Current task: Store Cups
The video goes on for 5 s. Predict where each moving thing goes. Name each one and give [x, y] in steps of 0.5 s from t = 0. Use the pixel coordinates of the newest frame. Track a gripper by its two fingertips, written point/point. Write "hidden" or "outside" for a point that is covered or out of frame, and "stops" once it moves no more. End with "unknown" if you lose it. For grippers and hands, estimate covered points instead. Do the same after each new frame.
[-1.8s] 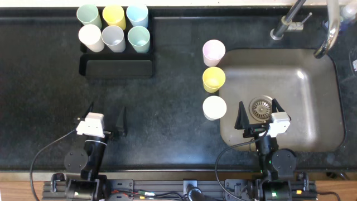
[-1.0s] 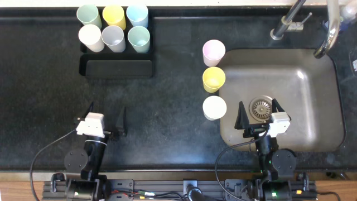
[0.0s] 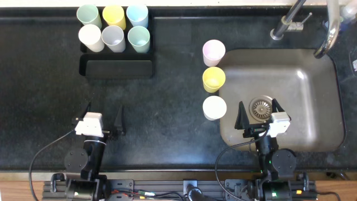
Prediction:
pink cup: [214, 52] [214, 52] [214, 52] [214, 52] [214, 52] [214, 52] [214, 53] [214, 53] [209, 47] [136, 19] [66, 31]
robot's left gripper: [91, 103]/[120, 106] [77, 89]/[110, 92] [96, 56]/[132, 51] [168, 42]/[201, 39] [186, 50]/[215, 48] [191, 57]/[218, 55] [190, 54]/[215, 52] [195, 55]/[206, 54] [201, 50]/[201, 50] outside [54, 40]/[54, 40]

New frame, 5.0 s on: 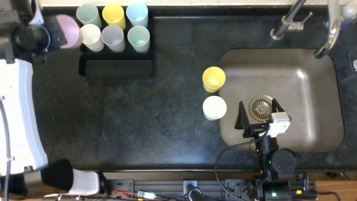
pink cup: [66, 31] [84, 53] [88, 55] [90, 58] [89, 60] [87, 60] hidden [87, 60] [87, 60] hidden hidden
yellow cup: [214, 79] [214, 79] [214, 79] [214, 79] [214, 79] [214, 79] [214, 79] [214, 79] [214, 79] [173, 67] [133, 55]
robot's left gripper: [54, 40]/[54, 40] [72, 57]/[72, 57] [76, 57]/[76, 57] [79, 61]/[81, 60] [75, 64]/[86, 59] [61, 47]/[86, 37] [163, 61]/[188, 60] [187, 76]/[210, 76] [199, 79]/[207, 79] [204, 77]/[204, 77] [152, 36]/[152, 35]

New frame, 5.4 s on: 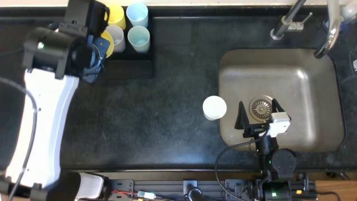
yellow cup: [100, 45] [105, 50] [109, 55] [112, 58] [113, 61] stops
robot's left gripper: [93, 58]/[93, 57] [100, 66]/[100, 66] [106, 66]/[107, 66] [110, 68]/[110, 67] [110, 72]/[112, 66] [96, 70]/[101, 51] [46, 31]/[71, 13] [69, 92]/[103, 94] [94, 103]/[122, 106] stops

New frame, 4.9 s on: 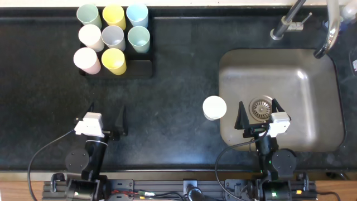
white cup: [214, 108] [214, 108] [214, 108] [214, 108] [214, 108] [214, 106] [213, 102] [213, 98] [165, 54] [142, 63] [141, 60]
robot's right gripper: [244, 103]/[274, 100] [244, 103]/[274, 100] [244, 104]/[274, 102] [243, 102]/[275, 102] [222, 109]/[250, 107] [221, 111]/[246, 107] [220, 109]/[237, 105] [224, 99]/[225, 98] [177, 56]/[177, 56] [155, 62]/[156, 62] [155, 61]/[156, 61]

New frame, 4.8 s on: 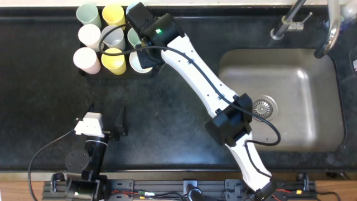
robot's right gripper: [155, 60]/[155, 60] [154, 59]/[155, 59] [155, 61]/[155, 61] [149, 64]/[162, 59] [160, 38]/[185, 30] [224, 34]/[259, 24] [247, 81]/[283, 75] [248, 89]/[284, 86] [244, 100]/[277, 97] [241, 104]/[273, 100] [241, 104]/[273, 100]

